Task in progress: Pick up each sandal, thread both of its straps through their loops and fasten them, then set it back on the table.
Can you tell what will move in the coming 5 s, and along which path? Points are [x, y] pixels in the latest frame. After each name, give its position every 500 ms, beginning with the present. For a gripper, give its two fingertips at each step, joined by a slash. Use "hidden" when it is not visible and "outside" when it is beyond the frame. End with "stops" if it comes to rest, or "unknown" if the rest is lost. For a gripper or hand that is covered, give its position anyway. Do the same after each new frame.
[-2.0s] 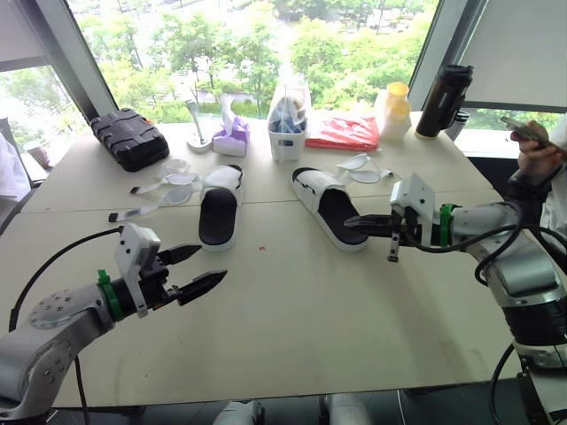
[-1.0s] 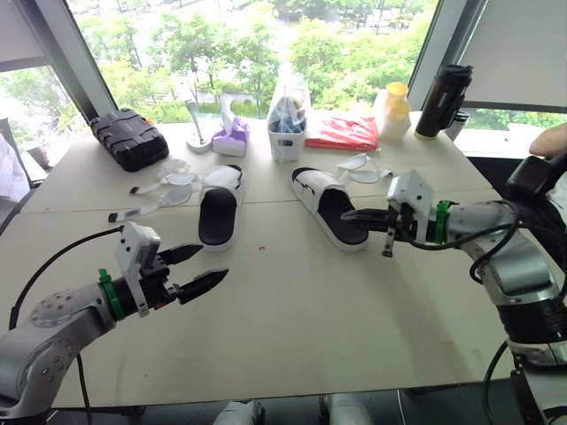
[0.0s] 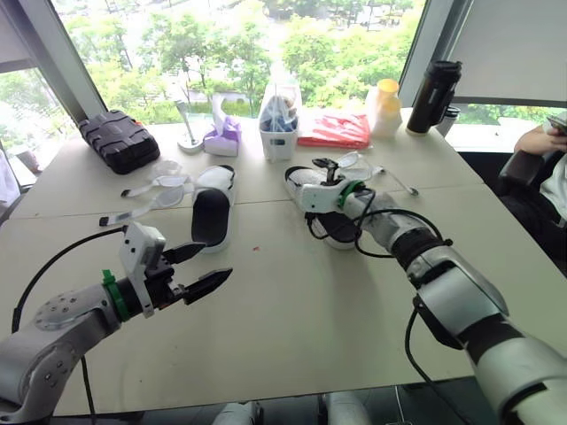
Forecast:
white sandal with black insole: [321, 205] [313, 203] [301, 220] [287, 260] [284, 281] [287, 287] [290, 286] [294, 285] stops
left gripper: [206, 243]/[233, 268] [206, 245]/[233, 269] [207, 242]/[233, 267] [209, 239]/[235, 264] [211, 250]/[236, 275] [220, 263]/[240, 286] [234, 276]/[246, 292] [249, 288]/[253, 299] [255, 293]/[255, 302] stops
right gripper: [304, 183]/[306, 197] [305, 177]/[301, 192] [284, 208]/[287, 220] [271, 253]/[276, 260] [261, 263]/[269, 273] [267, 250]/[275, 269] [284, 228]/[288, 257] [301, 206]/[301, 246] [296, 208]/[296, 237] [275, 227]/[279, 228] [259, 222]/[263, 223]

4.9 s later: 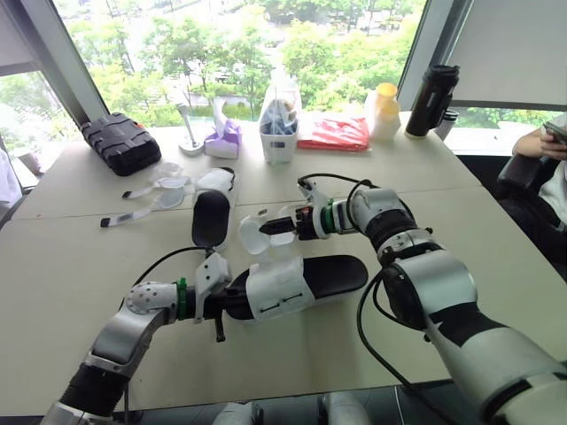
white sandal with black insole: [295, 285] [295, 285] [295, 285] [297, 286] [299, 287] [301, 287] [303, 288] stops
left gripper: [254, 293]/[254, 302] [254, 293]/[254, 302] [255, 293]/[255, 302] [258, 294]/[258, 303] [259, 295]/[259, 304] [262, 296]/[262, 305] [264, 296]/[264, 305] stops
right gripper: [259, 229]/[263, 230] [260, 193]/[264, 196] [262, 178]/[266, 180] [281, 282]/[283, 283] [303, 321]/[331, 374] [295, 325]/[308, 359] [287, 329]/[285, 345] [275, 339]/[272, 344] [288, 326]/[286, 328] [300, 275]/[298, 277] [303, 255]/[301, 257]

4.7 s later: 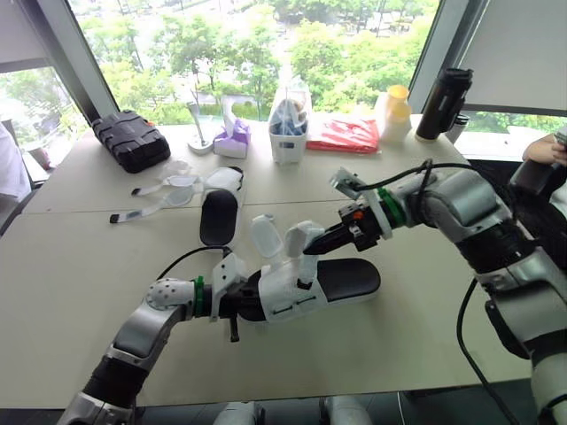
right gripper: [304, 251]/[302, 253] [302, 257]/[300, 259] [299, 262]/[297, 264] [293, 265]/[291, 267] [288, 265]/[287, 266] [285, 267]/[283, 269] [281, 277]/[279, 279] [283, 284]/[282, 286] [286, 291]/[284, 293] [293, 297]/[290, 307] [301, 304]/[297, 324]

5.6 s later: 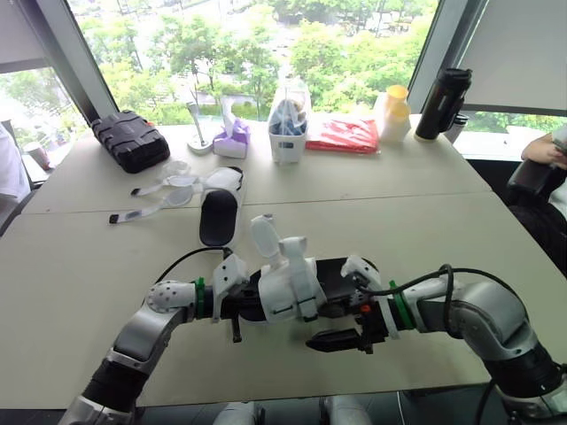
right gripper: [310, 312]/[306, 344] [298, 322]/[292, 340] [301, 340]/[298, 345] [319, 372]/[318, 376] [336, 389]/[337, 394] [322, 307]/[323, 312] [294, 271]/[293, 274] [293, 247]/[284, 259] [290, 243]/[283, 253] [281, 235]/[279, 239] [276, 216]/[274, 218]

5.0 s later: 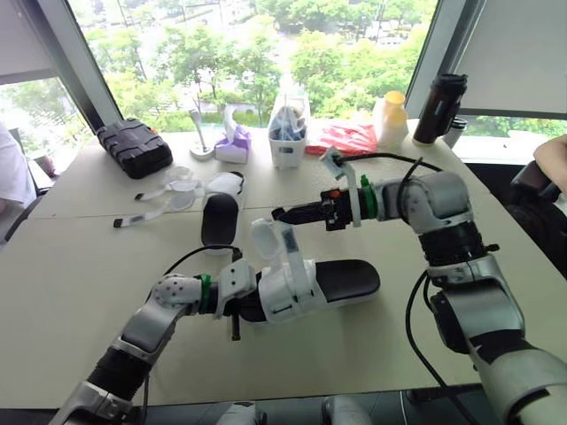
right gripper: [276, 216]/[274, 218] [270, 218]/[268, 220] [281, 236]/[279, 239] [291, 244]/[284, 253] [299, 224]/[286, 239] [281, 211]/[273, 218] [253, 236]/[249, 239] [227, 228]/[223, 230] [233, 214]/[230, 216] [253, 247]/[251, 249] [268, 305]/[274, 329]

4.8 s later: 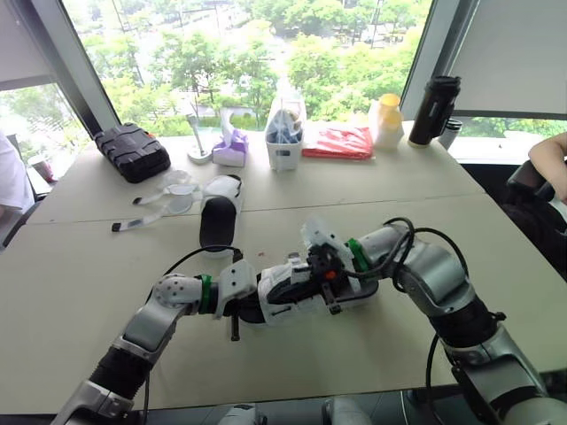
right gripper: [268, 297]/[267, 299] [282, 316]/[297, 362] [334, 323]/[346, 364] [312, 322]/[308, 338] [295, 338]/[292, 341] [258, 268]/[256, 270] [260, 268]/[258, 270] [261, 277]/[259, 278] [261, 283]/[260, 285] [262, 283]/[260, 285] [258, 276]/[256, 278]

